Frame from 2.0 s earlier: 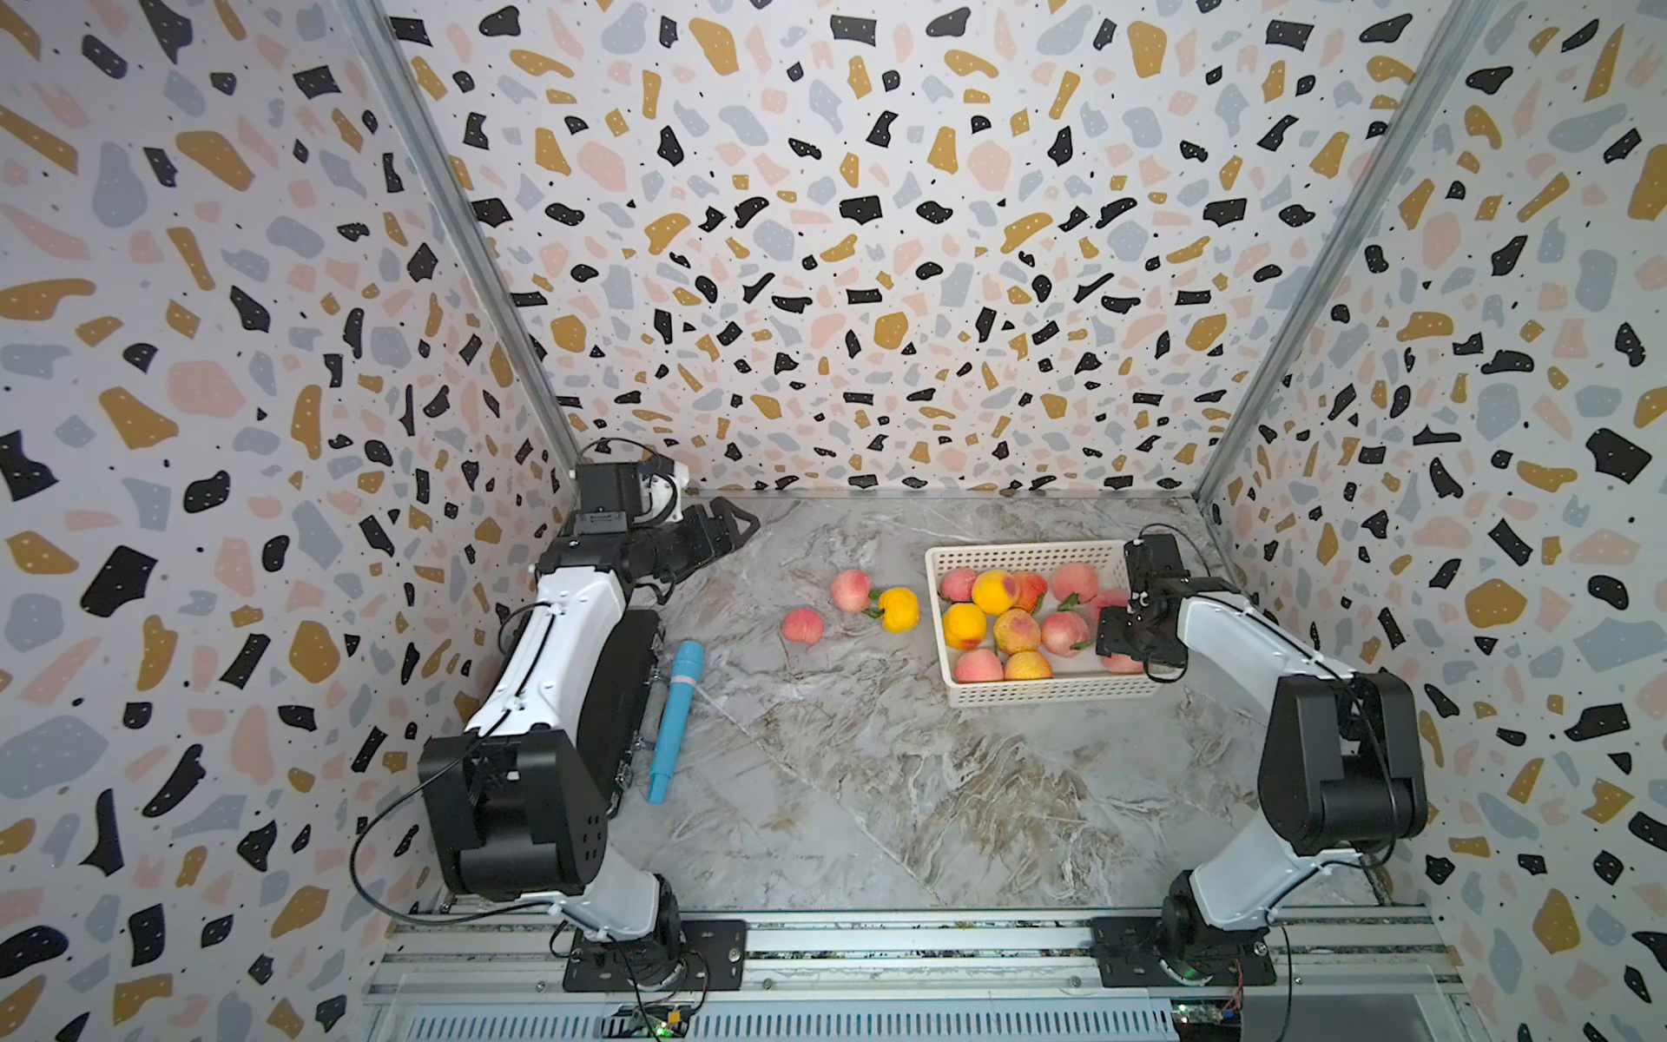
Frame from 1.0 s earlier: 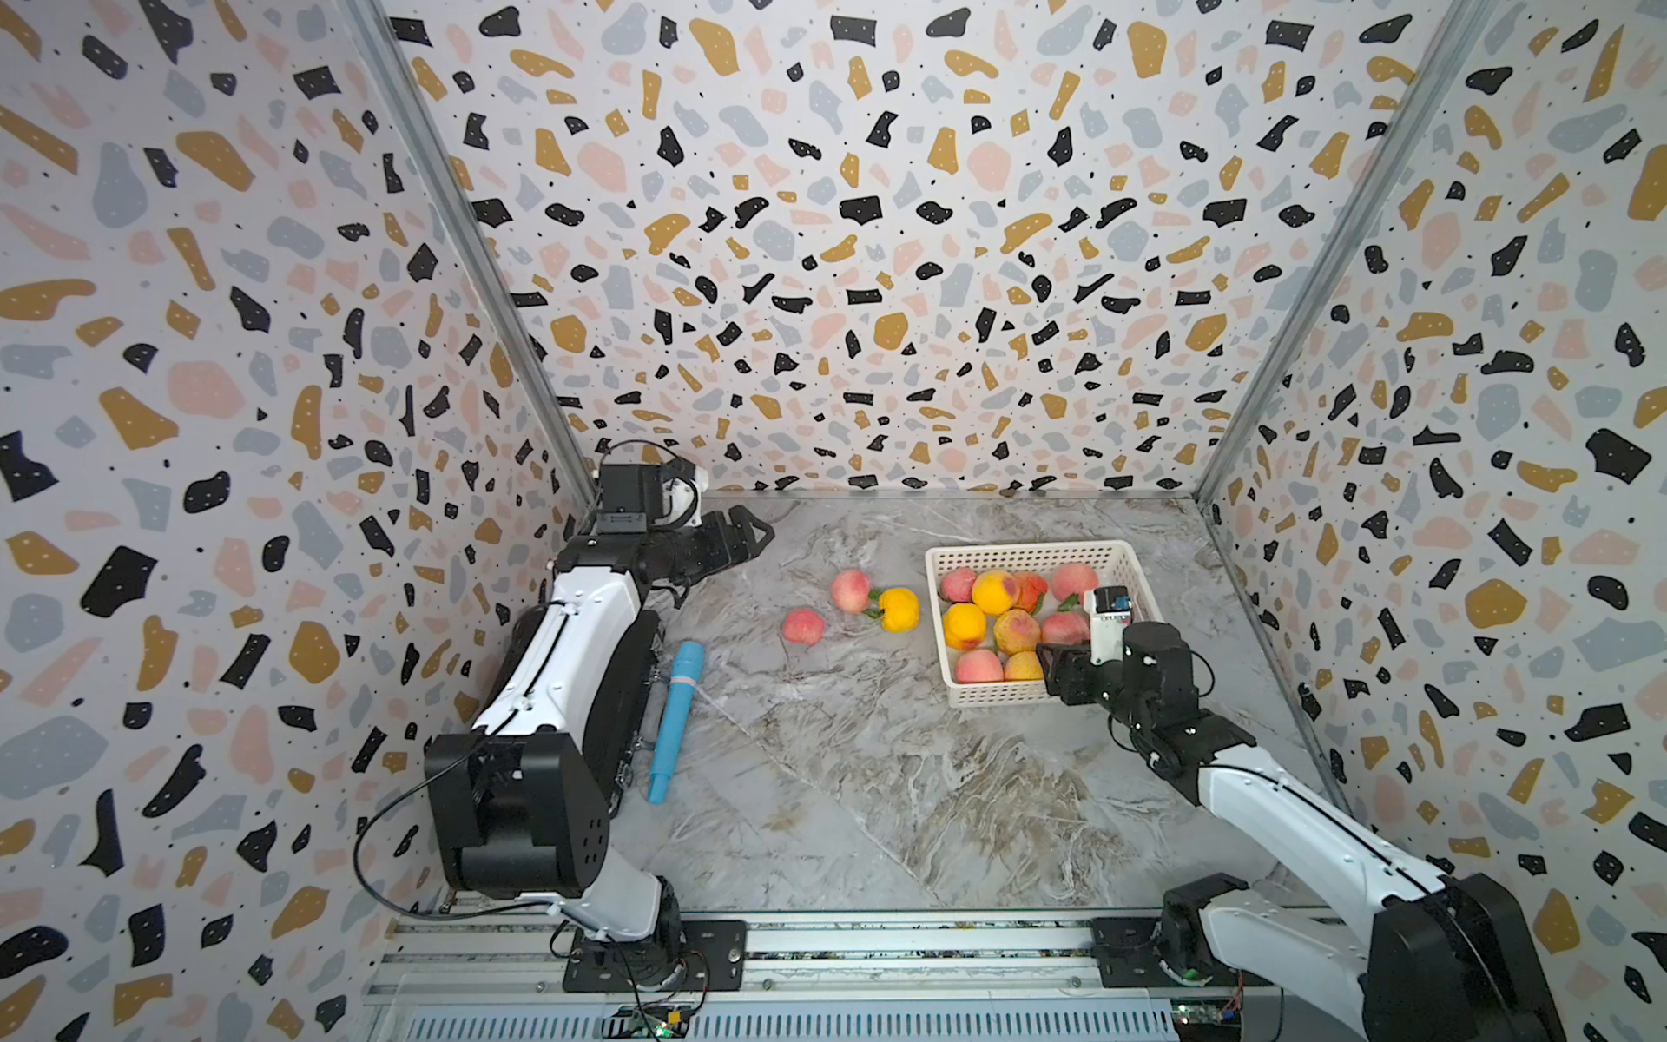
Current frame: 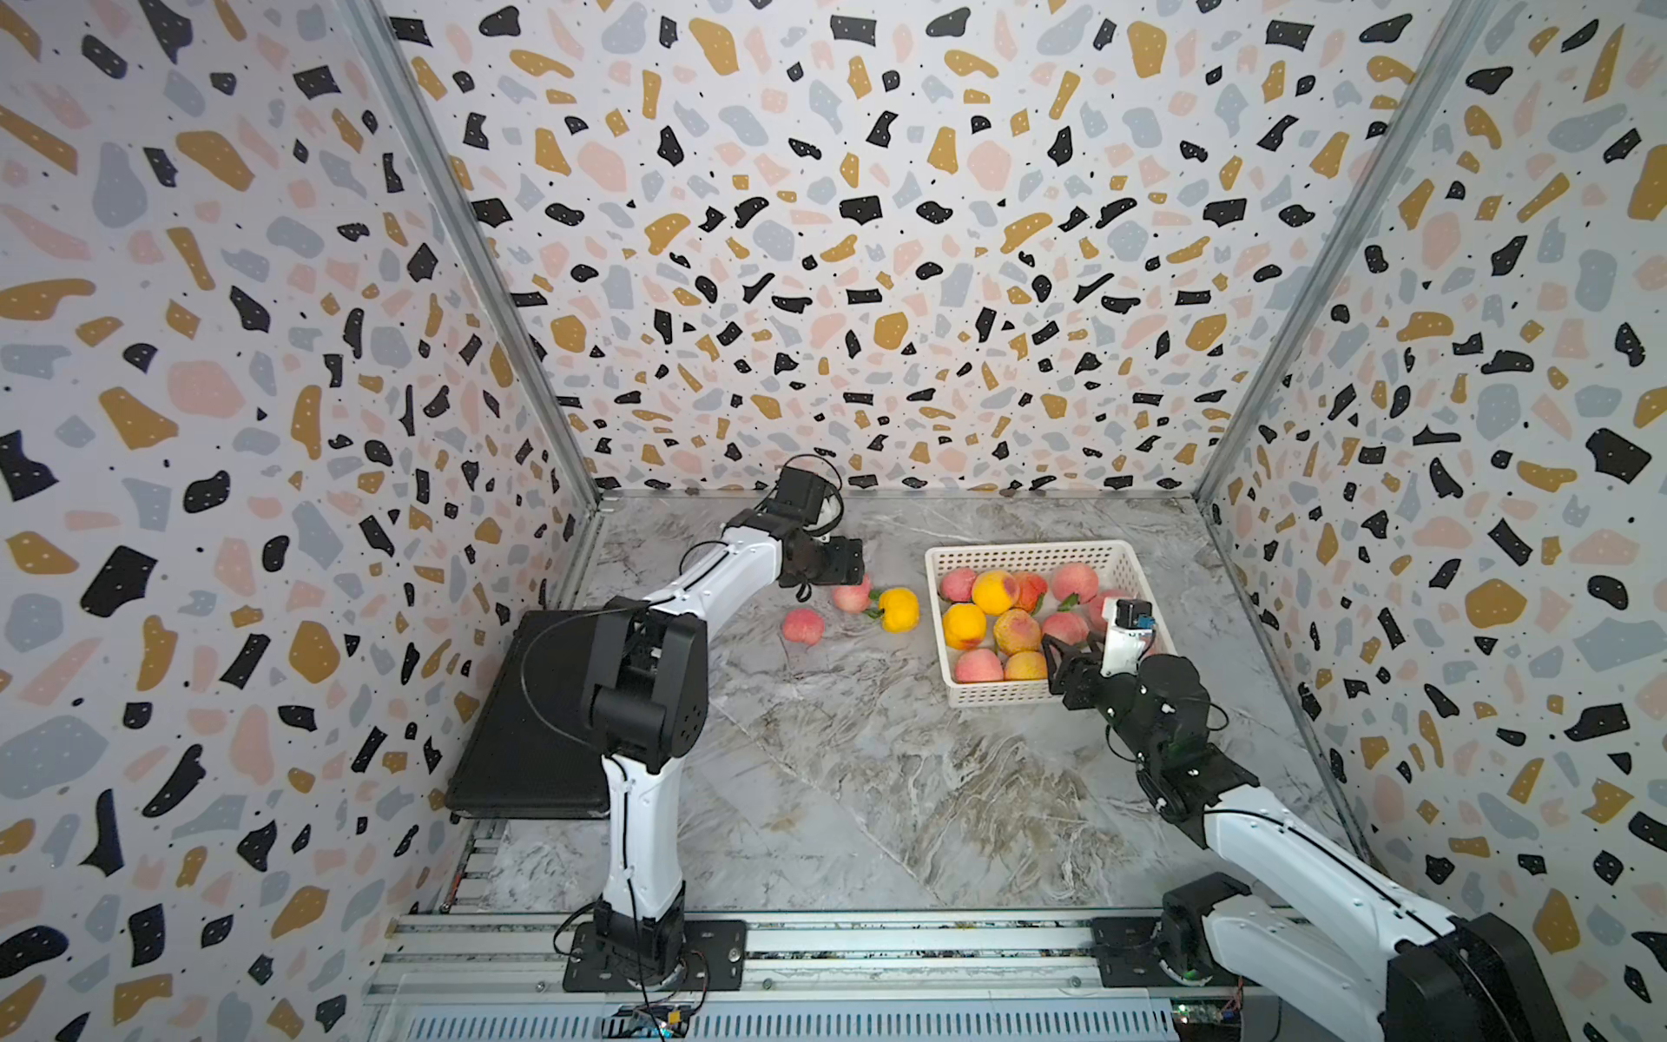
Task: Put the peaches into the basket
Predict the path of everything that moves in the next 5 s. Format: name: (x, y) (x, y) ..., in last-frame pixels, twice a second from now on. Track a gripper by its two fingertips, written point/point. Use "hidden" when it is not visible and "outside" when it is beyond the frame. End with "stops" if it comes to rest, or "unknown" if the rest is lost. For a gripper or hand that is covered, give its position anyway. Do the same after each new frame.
pale pink peach: (849, 591) (849, 591) (854, 594) hidden hidden hidden hidden hidden (1003, 646) stops
left gripper: (862, 584)/(862, 550) (867, 589)/(875, 563) (867, 602)/(878, 576) (877, 583)/(886, 558) (886, 564)/(894, 540) (955, 608)/(966, 584) (1021, 656)/(1037, 630) (1023, 657)/(1041, 631) (1031, 661)/(1052, 633) (1002, 625)/(1021, 594) (847, 589)/(856, 562)
right gripper: (1052, 688)/(1047, 646) (1050, 690)/(1045, 649) (1050, 690)/(1045, 651) (1050, 692)/(1046, 652) (1050, 693)/(1047, 654) (1065, 693)/(1069, 655) (1081, 693)/(1092, 656) stops

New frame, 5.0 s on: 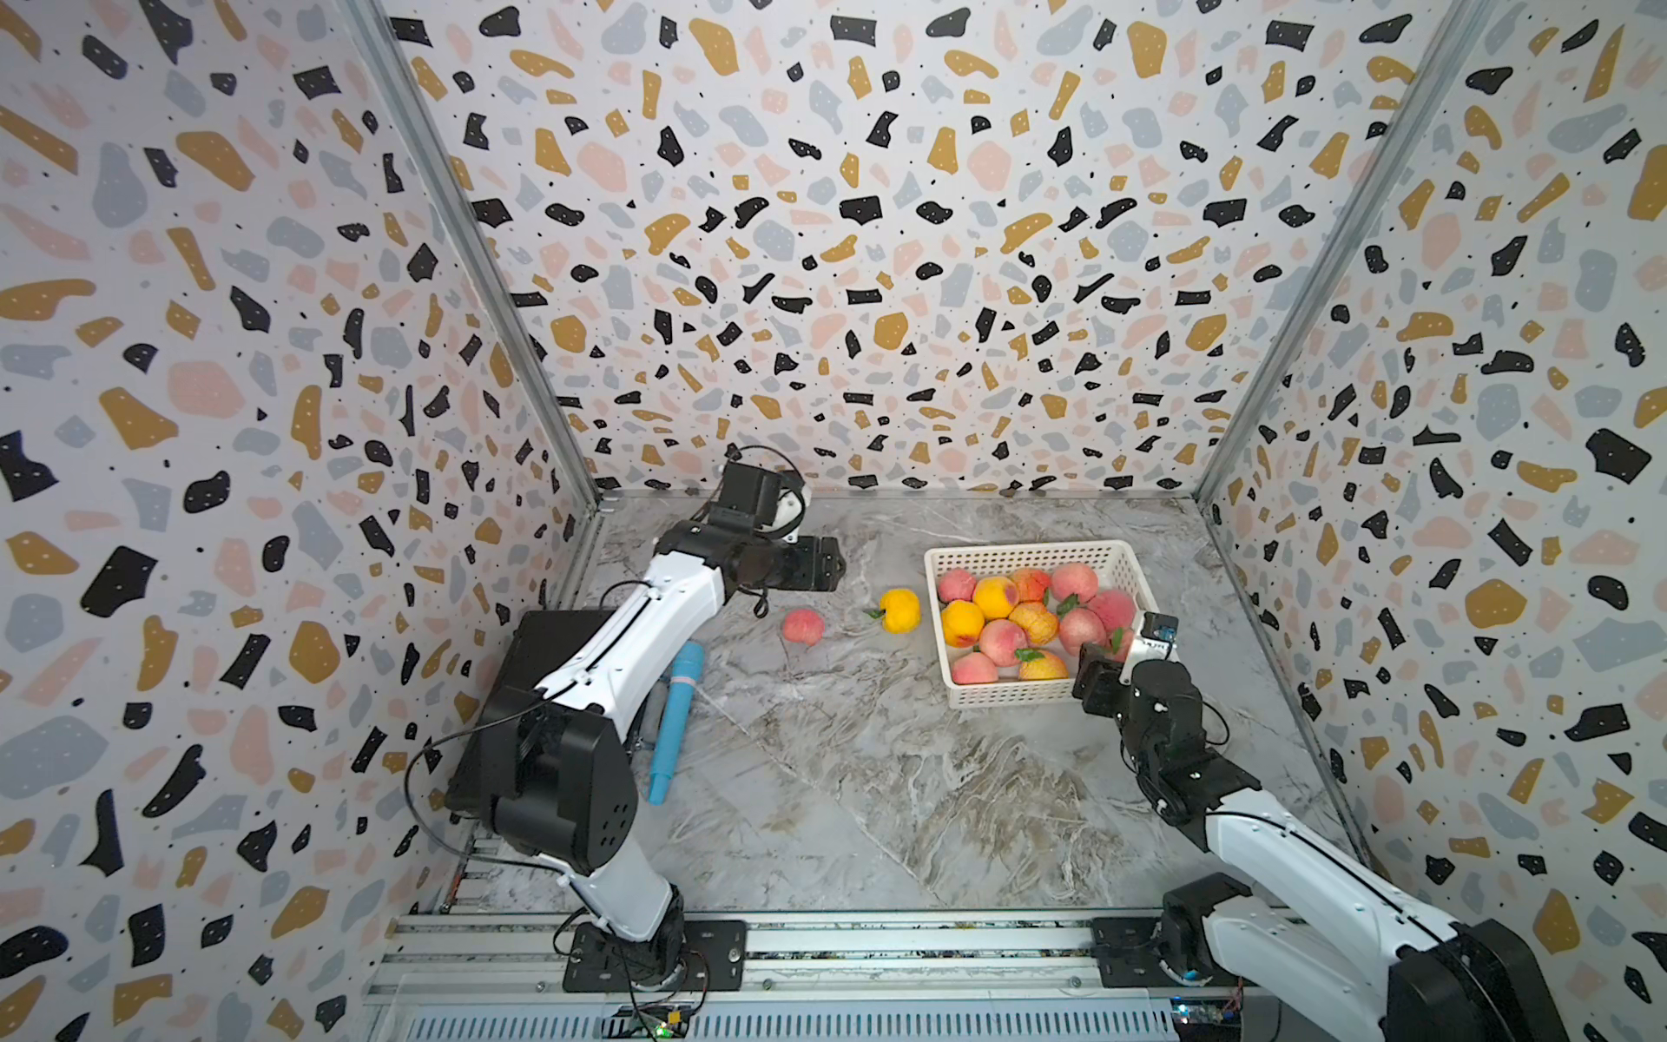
yellow peach: (899, 610) (899, 610) (899, 610) (899, 610) (899, 610) (898, 612) (897, 612) (899, 617) hidden hidden (1109, 578)
left gripper: (836, 586)/(844, 560) (739, 565)/(752, 544) (720, 558)/(735, 538) stops
right gripper: (1073, 696)/(1084, 656) (1046, 668)/(1047, 631) (942, 660)/(934, 628) (884, 629)/(878, 596) (873, 617)/(869, 587) (873, 618)/(868, 589) (877, 619)/(871, 591) (885, 623)/(880, 594) (952, 590)/(949, 557) (1043, 578)/(1041, 546) (1093, 578)/(1093, 550)

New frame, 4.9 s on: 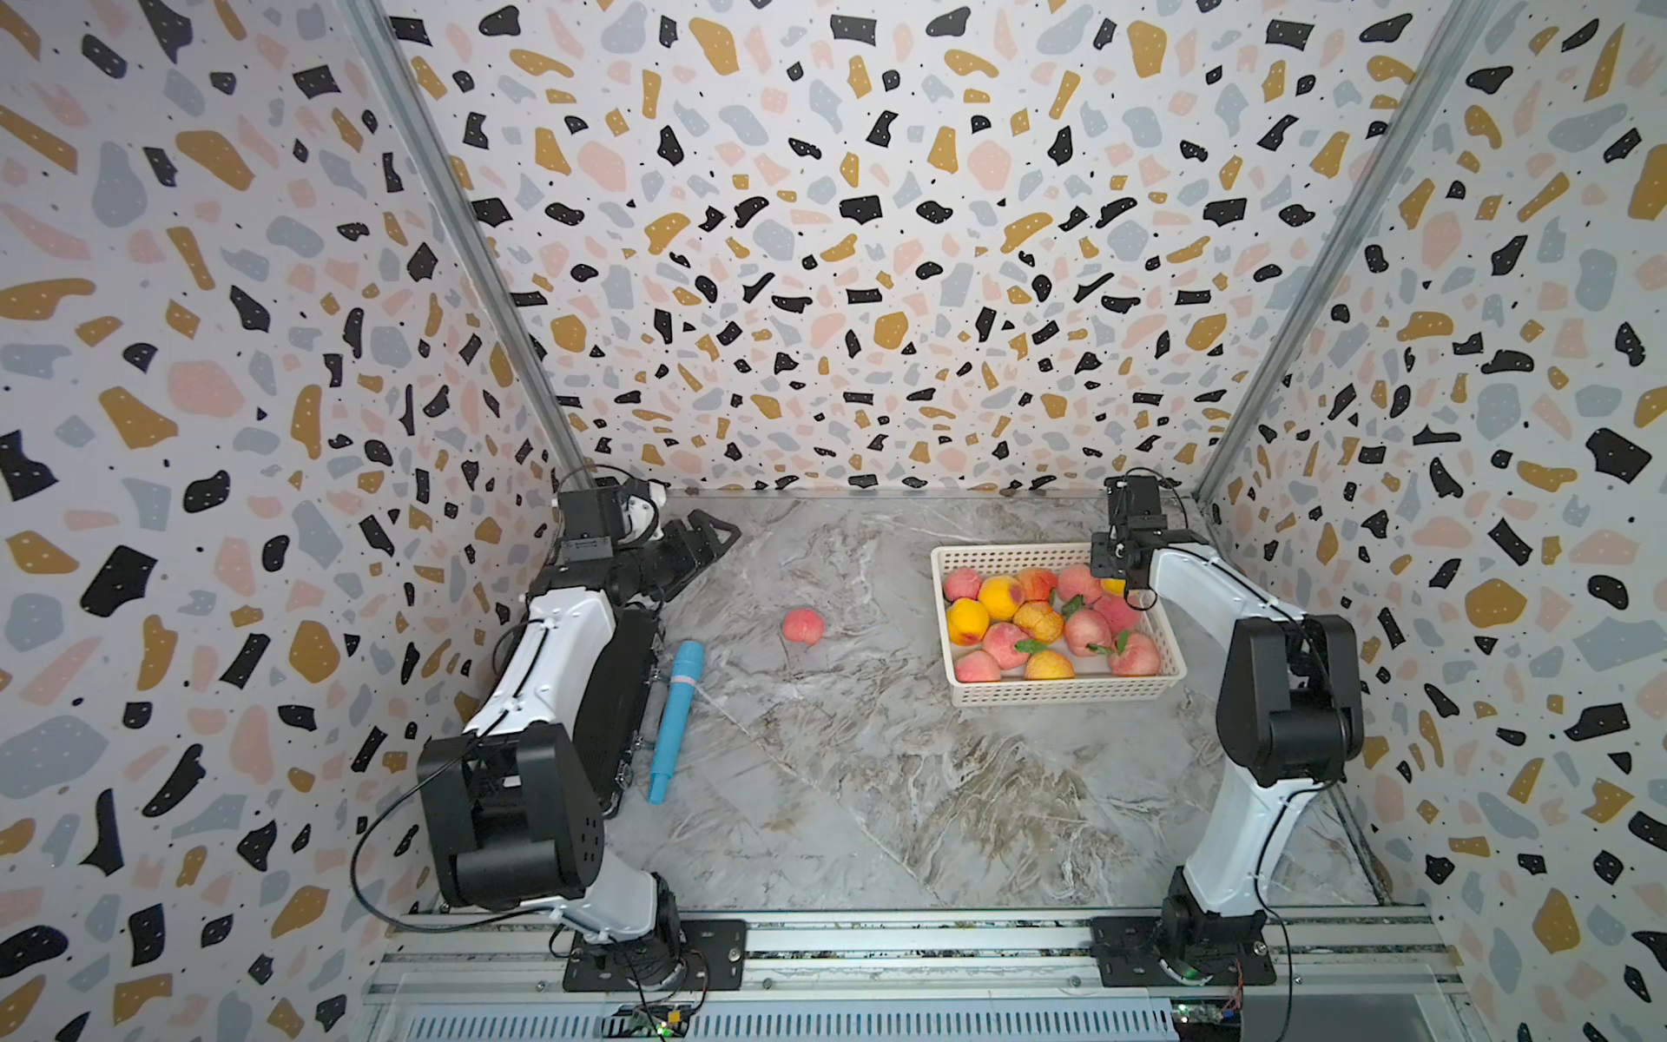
left gripper: (724, 552)/(742, 531) (726, 552)/(744, 531) (730, 552)/(747, 533) (734, 554)/(750, 536) (739, 557)/(755, 539) (740, 560)/(755, 539) (750, 571)/(764, 550) (766, 596)/(775, 575) (791, 623)/(792, 595) (823, 636)/(826, 607) (828, 638)/(836, 610)
right gripper: (1094, 578)/(1094, 550) (1090, 576)/(1090, 550) (1087, 574)/(1087, 546) (1097, 560)/(1101, 531) (1095, 585)/(1098, 556) (1094, 589)/(1097, 560) (1099, 607)/(1103, 577) (1097, 685)/(1100, 649) (1083, 706)/(1086, 667) stops

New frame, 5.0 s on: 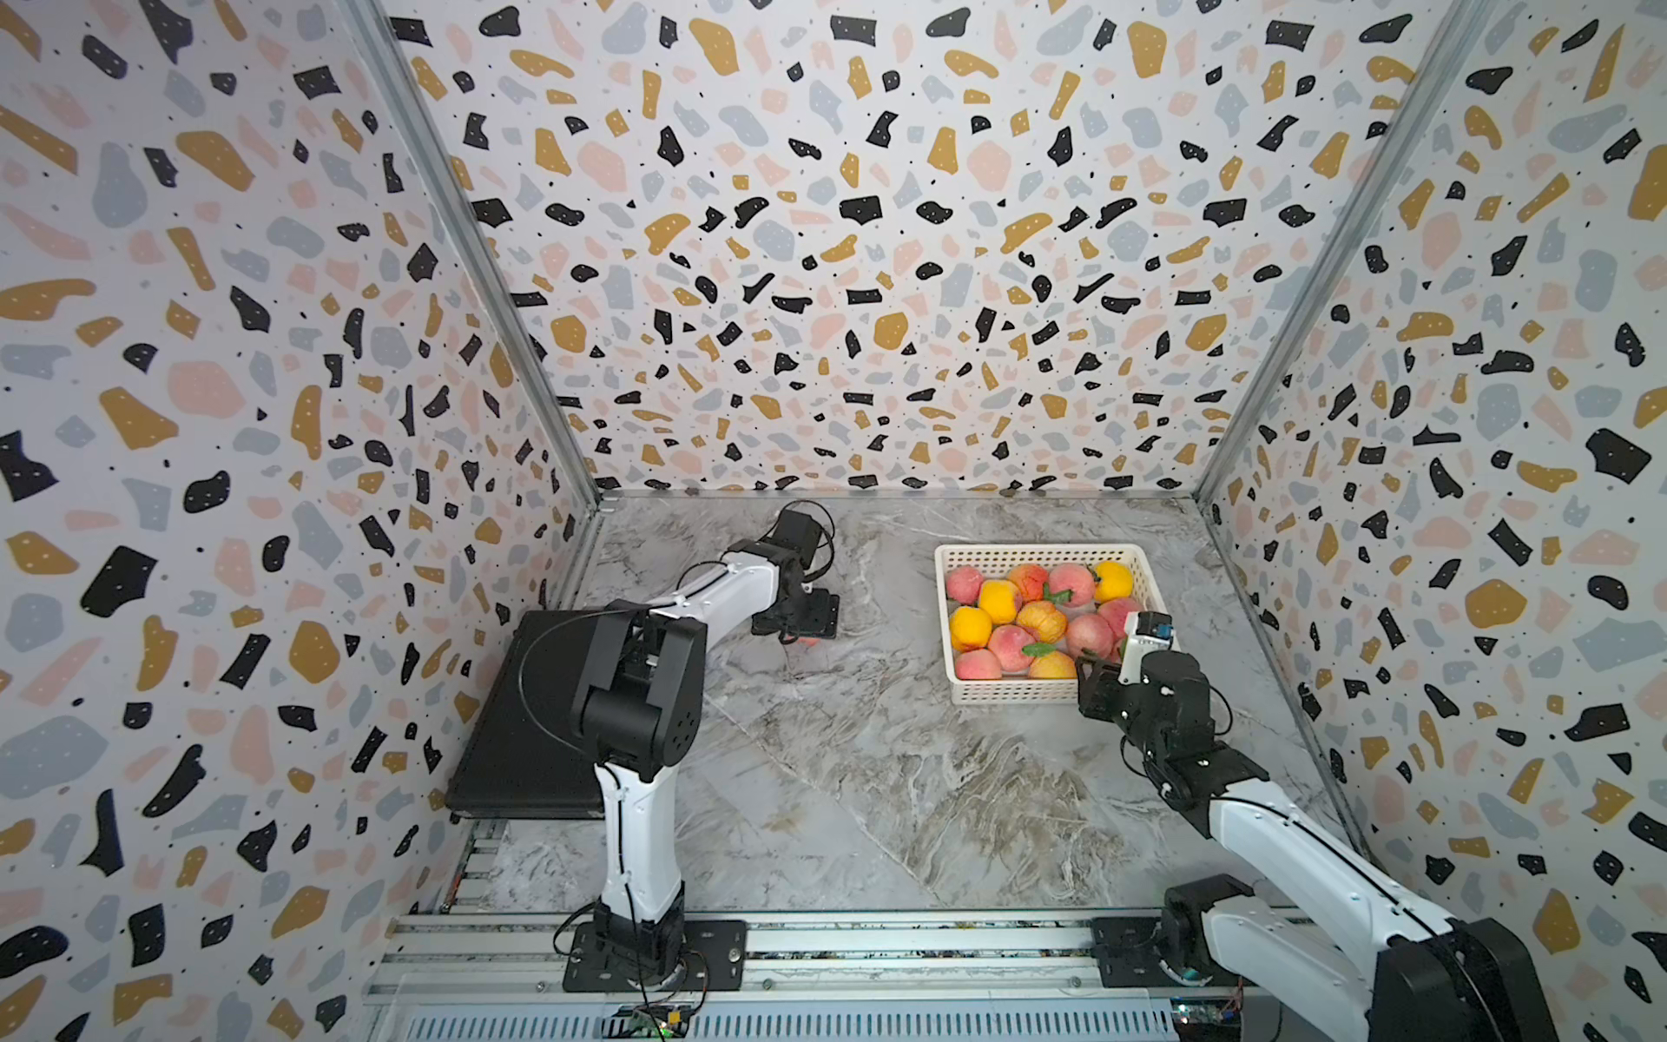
reddish pink peach: (802, 625) hidden hidden hidden hidden hidden hidden hidden (1013, 602) stops
left gripper: (828, 638)/(836, 610) (823, 638)/(831, 612) (839, 628)/(847, 602) (926, 629)/(940, 600) (1007, 642)/(1025, 614) (1021, 639)/(1040, 611) (1021, 643)/(1042, 615) (904, 671)/(917, 638) (827, 696)/(831, 660) (819, 707)/(822, 671) (814, 694)/(814, 658)
right gripper: (1078, 706)/(1084, 667) (1078, 706)/(1084, 667) (1081, 706)/(1086, 667) (1082, 705)/(1087, 666) (1087, 703)/(1092, 664) (1089, 703)/(1094, 664) (1089, 703)/(1094, 664) (1090, 700)/(1099, 663) (1111, 662)/(1123, 625) (1160, 635)/(1179, 603) (1136, 616)/(1149, 596)

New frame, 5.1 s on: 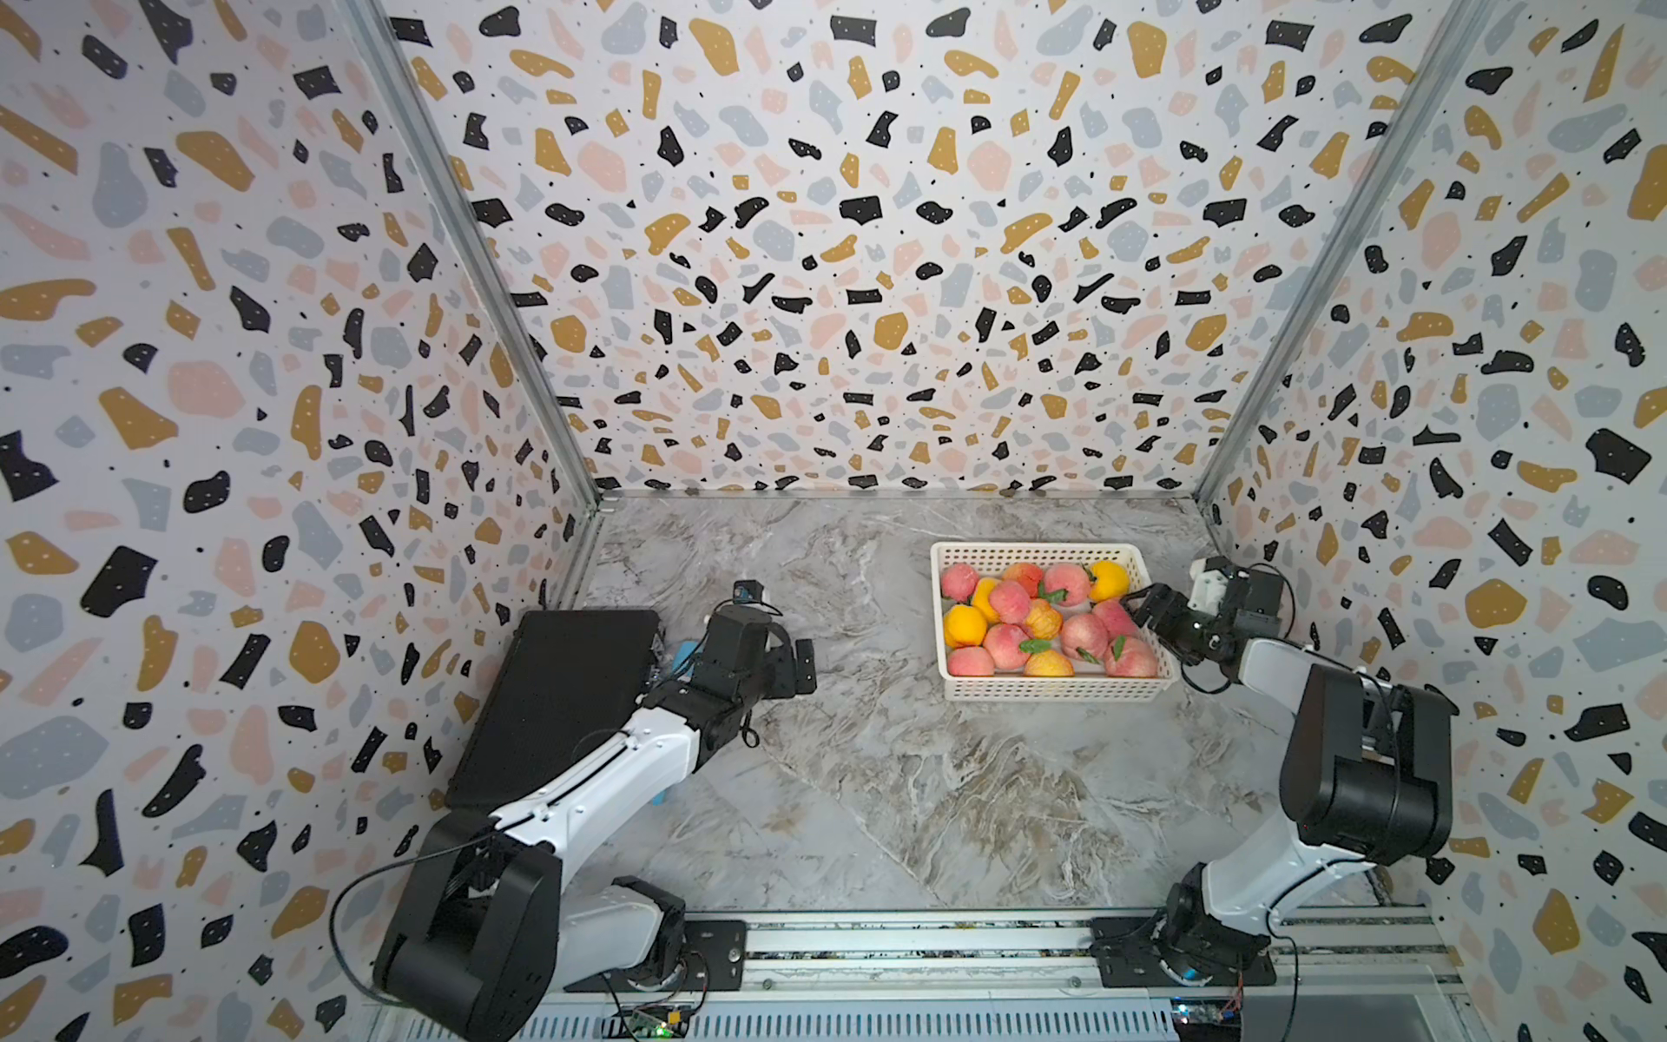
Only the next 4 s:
pale pink peach: (1005, 646) (956, 630) stops
yellow peach: (1107, 578) (1068, 573) stops
reddish pink peach: (1008, 602) (961, 586) (958, 586) stops
white plastic fruit basket: (1050, 620) (1000, 610) (998, 608) stops
left gripper: (813, 690)/(813, 654) (813, 683)/(811, 649) (773, 662)/(772, 628) (739, 661)/(737, 627) (727, 659)/(724, 625) (712, 657)/(707, 621) (713, 666)/(708, 629) (725, 683)/(722, 644) (734, 696)/(732, 656)
right gripper: (1128, 612)/(1138, 594) (1082, 610)/(1095, 590) (1120, 651)/(1127, 620) (1118, 681)/(1126, 648) (1110, 696)/(1117, 659) (1104, 690)/(1112, 652) stops

